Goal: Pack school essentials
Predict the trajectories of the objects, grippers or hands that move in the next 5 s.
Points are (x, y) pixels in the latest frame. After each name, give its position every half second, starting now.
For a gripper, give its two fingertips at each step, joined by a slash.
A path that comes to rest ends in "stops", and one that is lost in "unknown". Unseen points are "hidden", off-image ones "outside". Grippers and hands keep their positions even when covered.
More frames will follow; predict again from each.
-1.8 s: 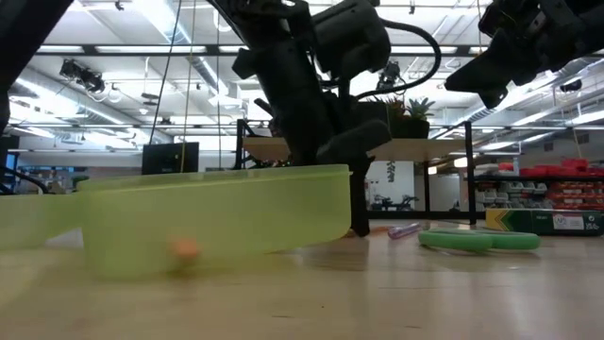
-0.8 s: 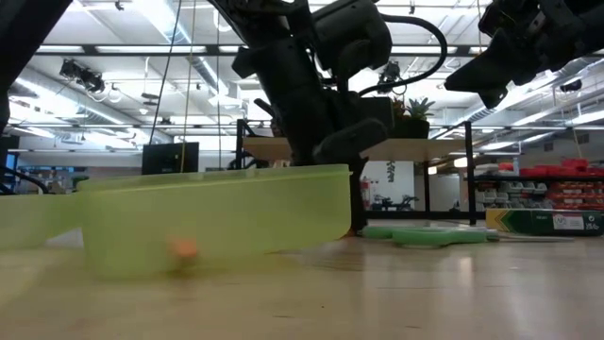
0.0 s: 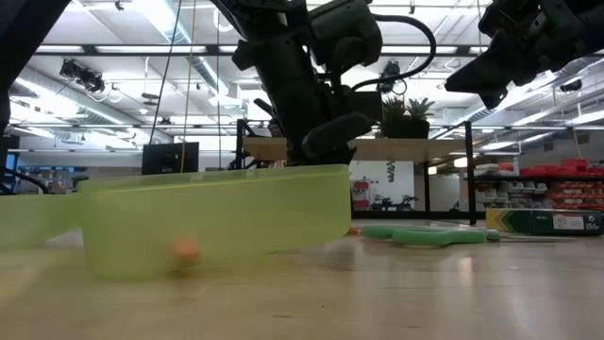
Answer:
robot's left gripper: (351, 218)/(351, 218) (349, 231)/(357, 233) (344, 248)/(345, 248) (341, 233)/(341, 234) (341, 231)/(342, 232) (372, 233)/(379, 236) (411, 229)/(418, 230) (417, 241)/(422, 242) (420, 239)/(421, 239) (426, 224)/(426, 224) (425, 216)/(427, 215)

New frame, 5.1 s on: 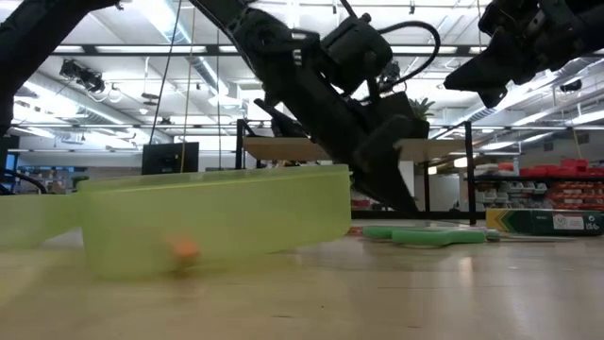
robot's left gripper: (415, 212)/(418, 212) (322, 204)/(325, 203) (328, 190)/(332, 187) (309, 227)/(310, 228) (312, 234)/(313, 236) (307, 249)/(307, 250) (312, 244)/(312, 245) (326, 223)/(326, 223) (336, 216)/(337, 218) (342, 219)/(344, 222) (348, 227)/(349, 229)

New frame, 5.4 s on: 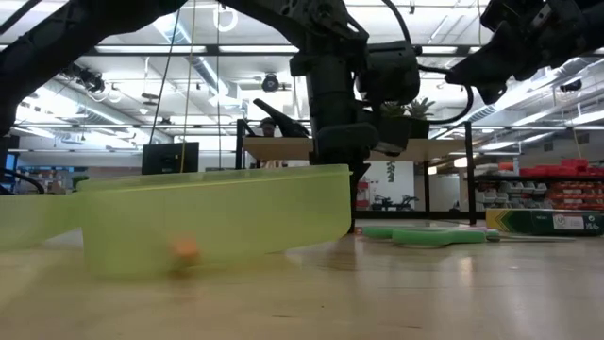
robot's left gripper: (345, 245)/(345, 246) (344, 247)/(344, 247) (343, 221)/(343, 221) (338, 219)/(339, 221) (323, 219)/(322, 221) (325, 147)/(324, 147) (311, 164)/(311, 165) (314, 181)/(317, 179) (322, 213)/(325, 215) (320, 220)/(323, 222) (323, 215)/(326, 218)
robot's right gripper: (447, 77)/(444, 81) (447, 76)/(445, 81) (448, 79)/(446, 83) (449, 133)/(447, 136) (452, 171)/(450, 172) (448, 159)/(446, 161) (447, 157)/(445, 159) (413, 150)/(410, 153) (408, 190)/(403, 190) (402, 217)/(399, 215) (403, 227)/(399, 225)

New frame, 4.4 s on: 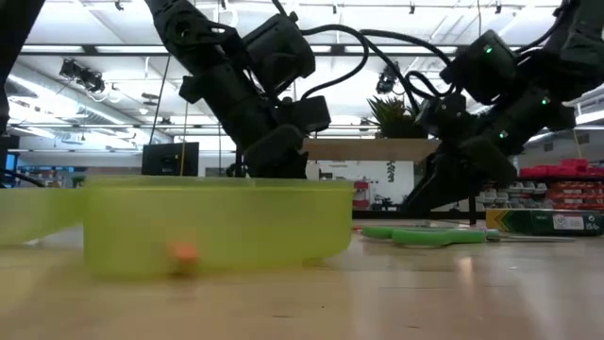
robot's left gripper: (320, 220)/(323, 222) (322, 217)/(324, 220) (330, 203)/(334, 204) (320, 235)/(321, 237) (316, 238)/(316, 238) (325, 214)/(325, 214) (342, 198)/(346, 199) (335, 209)/(338, 211) (334, 230)/(335, 235) (337, 227)/(339, 232) (340, 225)/(342, 231)
robot's right gripper: (403, 215)/(399, 213) (404, 229)/(400, 227) (408, 230)/(404, 229) (411, 233)/(409, 233) (410, 233)/(409, 233) (411, 181)/(410, 182) (417, 177)/(416, 178) (420, 216)/(415, 216) (434, 236)/(429, 235) (434, 231)/(433, 231) (435, 220)/(434, 220)

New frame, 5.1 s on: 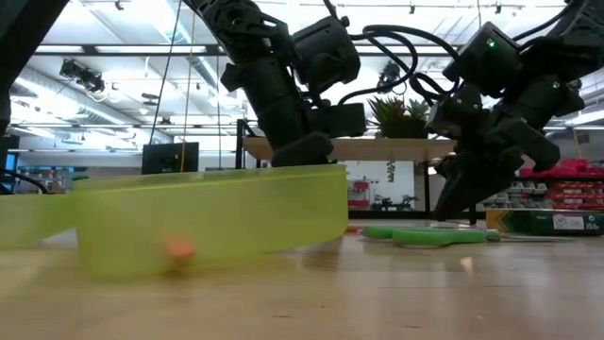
translucent green pencil case: (189, 219) (189, 219) (189, 219) (189, 219) (189, 219) (189, 219) (189, 219) (184, 219) (177, 219) stops
orange pencil: (360, 229) (360, 229) (360, 229) (360, 229) (360, 229) (360, 229) (360, 229) (366, 222) (364, 224) (362, 224) (342, 183)
robot's left gripper: (340, 226)/(341, 231) (330, 236)/(330, 236) (331, 229)/(331, 229) (332, 227)/(332, 227) (335, 226)/(335, 226) (345, 220)/(345, 220) (344, 218)/(347, 220) (341, 231)/(342, 235) (341, 234)/(341, 234) (341, 224)/(341, 224) (346, 194)/(346, 194)
robot's right gripper: (436, 220)/(433, 221) (439, 223)/(433, 223) (440, 225)/(434, 225) (431, 221)/(426, 220) (440, 232)/(435, 231) (443, 237)/(439, 236) (440, 235)/(439, 235) (428, 222)/(428, 222) (413, 192)/(412, 192) (434, 154)/(431, 155) (450, 117)/(448, 118)

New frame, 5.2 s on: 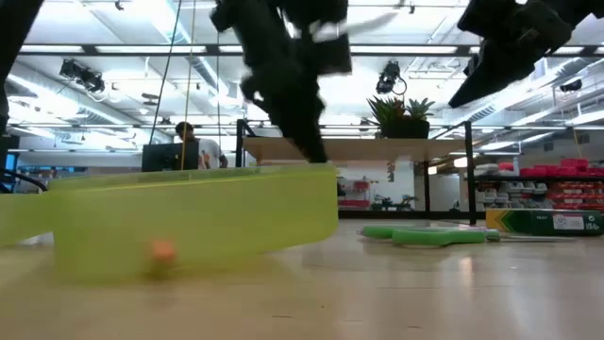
orange pencil: (332, 163) (283, 86) (225, 120) (210, 218) (201, 231) (199, 241) (226, 240) (212, 244) (193, 248) stops
robot's left gripper: (327, 168)/(327, 168) (266, 80)/(264, 80) (203, 116)/(200, 116) (181, 171)/(178, 171) (150, 175)/(146, 175) (166, 174)/(122, 177) (249, 172)/(228, 178) (296, 165)/(287, 170) (314, 159)/(307, 164) (314, 136)/(311, 139) (277, 72)/(275, 73)
robot's right gripper: (452, 105)/(450, 106) (448, 102)/(448, 103) (448, 101)/(447, 102) (447, 100)/(446, 102) (446, 99)/(445, 100) (446, 99)/(445, 101) (444, 124)/(443, 125) (451, 170)/(449, 170) (499, 194)/(501, 189) (538, 203)/(554, 196) (516, 200)/(556, 198)

